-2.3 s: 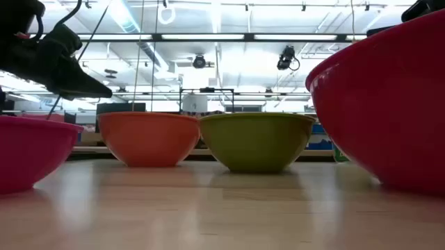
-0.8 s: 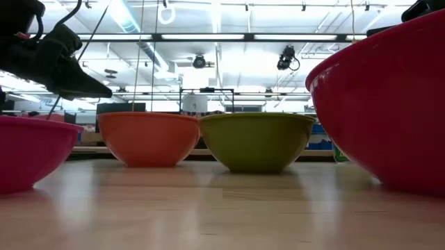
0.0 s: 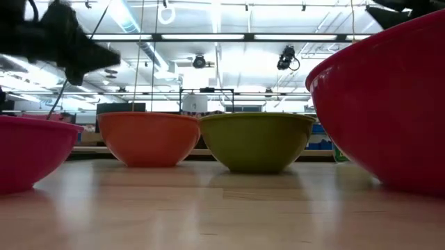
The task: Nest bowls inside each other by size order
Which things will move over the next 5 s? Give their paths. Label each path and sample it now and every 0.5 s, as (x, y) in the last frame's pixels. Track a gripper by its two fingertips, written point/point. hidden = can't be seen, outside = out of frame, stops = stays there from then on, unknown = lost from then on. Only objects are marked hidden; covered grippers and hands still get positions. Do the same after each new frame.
orange bowl: (149, 138) (149, 138) (149, 138) (149, 138) (149, 138) (149, 138) (150, 138) (152, 138) (154, 138) (157, 138) (176, 116)
robot's left gripper: (120, 60)/(120, 53) (115, 16)/(113, 5) (115, 14)/(114, 3) (121, 55)/(130, 40) (108, 78)/(123, 70) (95, 107)/(112, 101) (104, 128)/(121, 121) (109, 134)/(122, 127) (115, 131)/(123, 127) (118, 130)/(120, 129) (132, 116)/(134, 114)
robot's right gripper: outside/(373, 12) outside (298, 8)/(301, 18) (234, 67)/(239, 74) (209, 95)/(221, 105) (196, 115)/(208, 123) (195, 130)/(206, 136) (191, 132)/(199, 137) (190, 131)/(198, 136) (196, 135)/(199, 136) (202, 116)/(205, 118)

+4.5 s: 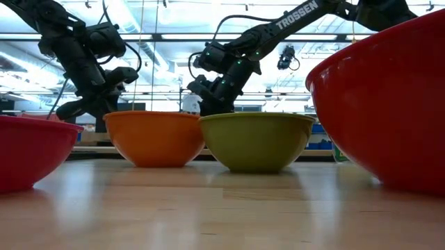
orange bowl: (157, 138) (176, 116) (195, 94) (222, 75) (279, 64) (337, 54) (382, 45) hidden hidden hidden hidden
large red bowl: (391, 104) (391, 104) (391, 104) (391, 104) (391, 104) (391, 104) (391, 104) (392, 101) (394, 100) (396, 99) (400, 100)
robot's left gripper: (118, 130)/(120, 129) (132, 116)/(134, 114) (147, 91)/(148, 89) (182, 69)/(184, 67) (220, 48)/(222, 45) (271, 42)/(274, 38) (312, 40)/(316, 35) (334, 48)/(339, 42) (345, 59)/(350, 53) (336, 84)/(357, 63) (333, 81)/(356, 56)
robot's right gripper: (196, 135)/(199, 136) (202, 116)/(205, 118) (215, 96)/(218, 98) (250, 63)/(253, 64) (302, 35)/(304, 38) (374, 33)/(376, 36) outside/(444, 39) outside outside outside outside

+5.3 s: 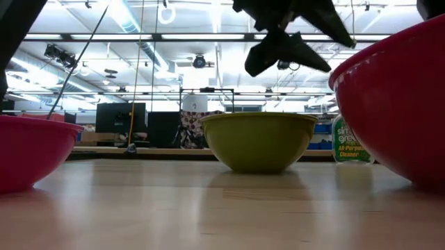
olive green bowl: (259, 141) (259, 141) (259, 141) (259, 141) (256, 140) (250, 140) (264, 107) (282, 65) (325, 38) (371, 33) (398, 39)
robot's left gripper: (330, 69)/(350, 46) (282, 54)/(290, 42) (228, 71)/(235, 61) (196, 126)/(211, 113) (197, 144)/(214, 132) (201, 143)/(208, 138) (222, 119)/(224, 117) (238, 78)/(239, 76) (273, 61)/(274, 59) (327, 52)/(329, 50) (363, 50)/(365, 48)
robot's right gripper: outside outside (340, 59)/(348, 72) (304, 102)/(314, 109) (300, 125)/(310, 133) (291, 125)/(302, 137) (295, 93)/(305, 110) (317, 42)/(324, 63) (362, 17)/(366, 45) outside/(430, 33) outside

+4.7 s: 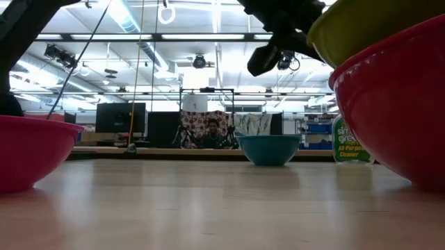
olive green bowl: (386, 36) (407, 42) (421, 66) hidden hidden hidden hidden hidden hidden hidden hidden
robot's left gripper: (339, 57)/(341, 55) (368, 56)/(370, 54) (379, 74)/(383, 70) (382, 82)/(395, 69) (367, 68)/(385, 50) (306, 40)/(314, 27) (247, 75)/(253, 63) (257, 68)/(265, 55) (255, 68)/(261, 59) (227, 101)/(236, 93) (222, 119)/(235, 111)
robot's right gripper: outside outside outside outside outside outside outside outside (358, 31)/(356, 51) (307, 76)/(316, 84) (303, 128)/(316, 134)

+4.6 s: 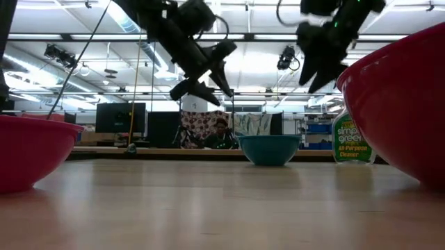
teal bowl: (269, 149) (270, 149) (271, 149) (273, 149) (279, 149) (297, 112) (336, 55) (395, 39) hidden hidden hidden
robot's left gripper: (221, 106)/(232, 98) (221, 120)/(234, 112) (232, 134)/(245, 125) (241, 132)/(253, 123) (253, 126)/(264, 114) (256, 97)/(266, 81) (280, 43)/(287, 18) (299, 4)/outside (295, 12)/outside (294, 14)/outside (292, 18)/outside
robot's right gripper: (303, 88)/(312, 97) (300, 136)/(312, 141) (291, 150)/(304, 156) (294, 150)/(299, 152) (295, 149)/(297, 150) (305, 122)/(306, 123) (335, 78)/(336, 81) (397, 54)/(396, 59) outside/(444, 87) outside outside

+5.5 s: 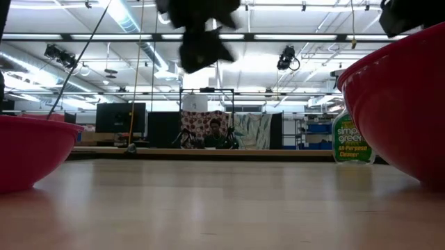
small pink bowl: (29, 151) (29, 151) (29, 151) (27, 151) (69, 122) (178, 50) (302, 15) (395, 27) (432, 45) hidden hidden
robot's left gripper: (235, 59)/(238, 28) (79, 110)/(47, 89) (67, 144)/(35, 134) (58, 151)/(40, 147) (51, 148)/(49, 148) (163, 73)/(163, 71) (298, 24)/(298, 23) (374, 36)/(375, 34) (418, 52)/(420, 50) outside (437, 105)/(440, 103)
robot's right gripper: outside (439, 60)/(430, 71) (435, 61)/(426, 72) (428, 62)/(420, 71) (429, 62)/(421, 72) (428, 62)/(421, 72) (413, 49)/(408, 58) (397, 23)/(397, 35) (409, 26)/(407, 38) (403, 26)/(402, 38) outside

